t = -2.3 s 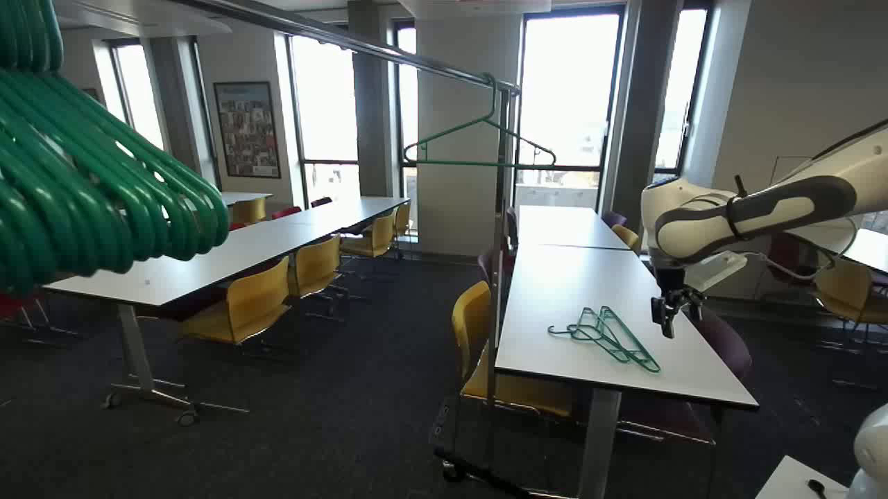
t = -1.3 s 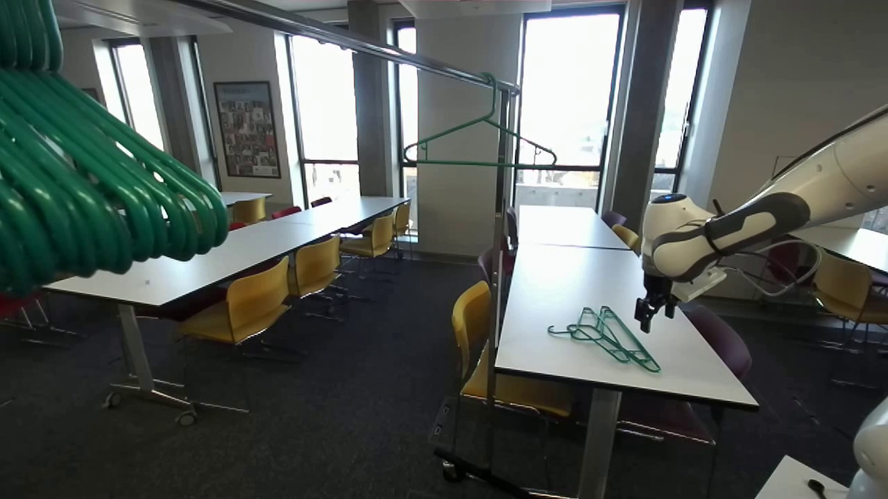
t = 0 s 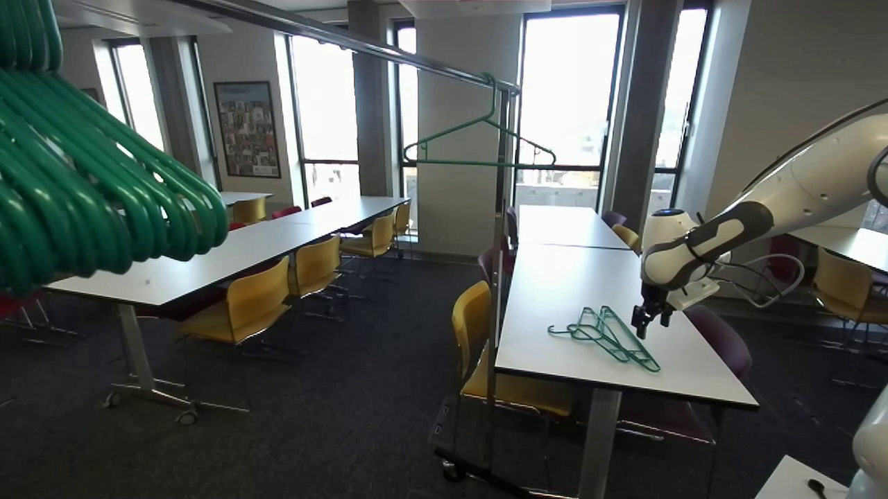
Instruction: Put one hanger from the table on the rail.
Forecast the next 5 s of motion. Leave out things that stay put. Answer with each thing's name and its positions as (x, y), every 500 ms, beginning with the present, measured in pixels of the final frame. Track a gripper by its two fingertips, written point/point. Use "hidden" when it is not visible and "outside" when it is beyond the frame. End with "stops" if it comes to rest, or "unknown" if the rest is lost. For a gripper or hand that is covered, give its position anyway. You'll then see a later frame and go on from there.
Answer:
gripper: (663, 325)/(642, 337) (650, 321)/(627, 330) (641, 328)/(618, 334) (638, 331)/(615, 337) (638, 334)/(615, 339) (636, 333)/(613, 339) (635, 344)/(610, 349) (629, 349)/(605, 354) (624, 351)/(600, 355) (617, 354)/(604, 357) (614, 357)/(611, 358)

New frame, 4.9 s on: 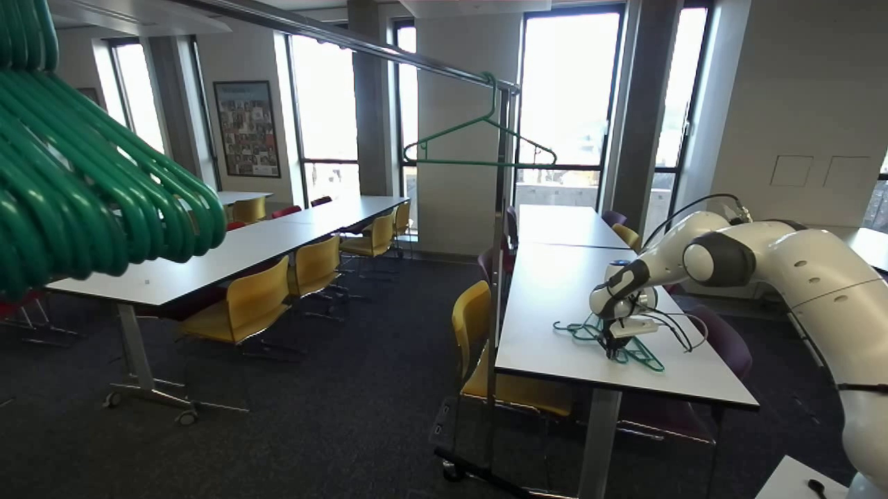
green plastic hanger: (595, 334) (588, 323) (581, 311) (577, 302) (586, 301) (574, 315) (562, 329) (549, 333) (537, 305) (520, 287) (507, 279)
gripper: (614, 357)/(611, 357) (614, 353)/(611, 354) (604, 336)/(602, 336) (597, 330)/(595, 331) (616, 331)/(614, 332) (632, 355)/(631, 356) (627, 370)/(627, 371) (624, 350)/(625, 350) (615, 321)/(617, 319) (577, 301)/(577, 299) (566, 295)/(566, 292)

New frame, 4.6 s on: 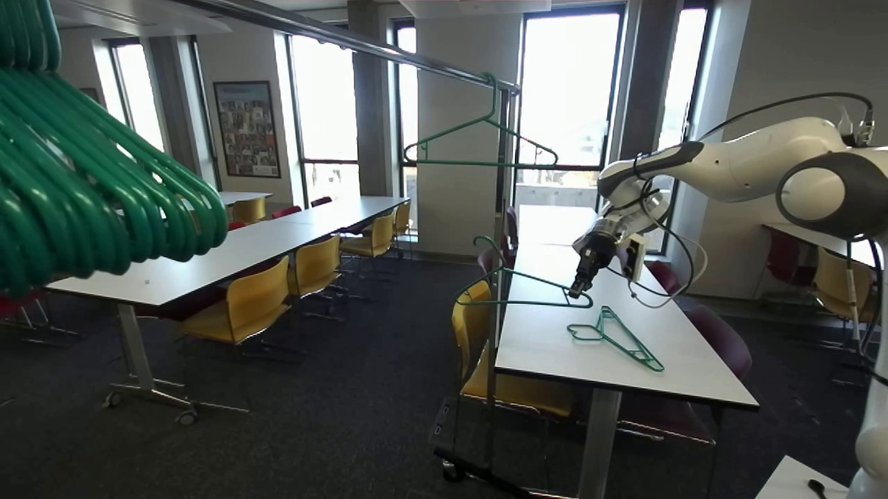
green plastic hanger: (516, 284) (505, 276) (501, 241) (505, 216) (511, 207) (487, 165) (461, 126) (436, 103) (431, 116) (427, 130) (418, 138)
gripper: (573, 299)/(573, 296) (565, 292)/(565, 290) (569, 263)/(570, 260) (585, 239)/(587, 236) (594, 231)/(596, 227) (588, 228)/(590, 224) (536, 149)/(539, 144) (510, 120)/(512, 114) (499, 117)/(500, 111) (494, 130)/(494, 125) (496, 153)/(501, 124)

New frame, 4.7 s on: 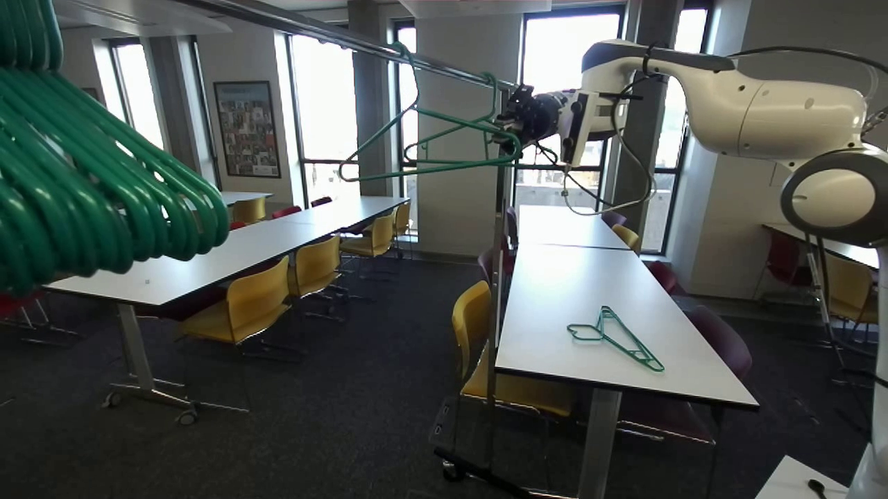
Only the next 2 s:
green plastic hanger: (425, 136) (413, 139) (401, 143) (409, 141) (422, 137)
gripper: (494, 141)/(496, 127) (505, 155)/(513, 117) (547, 154)/(563, 119) (587, 187)/(607, 174) (591, 210)/(611, 211)

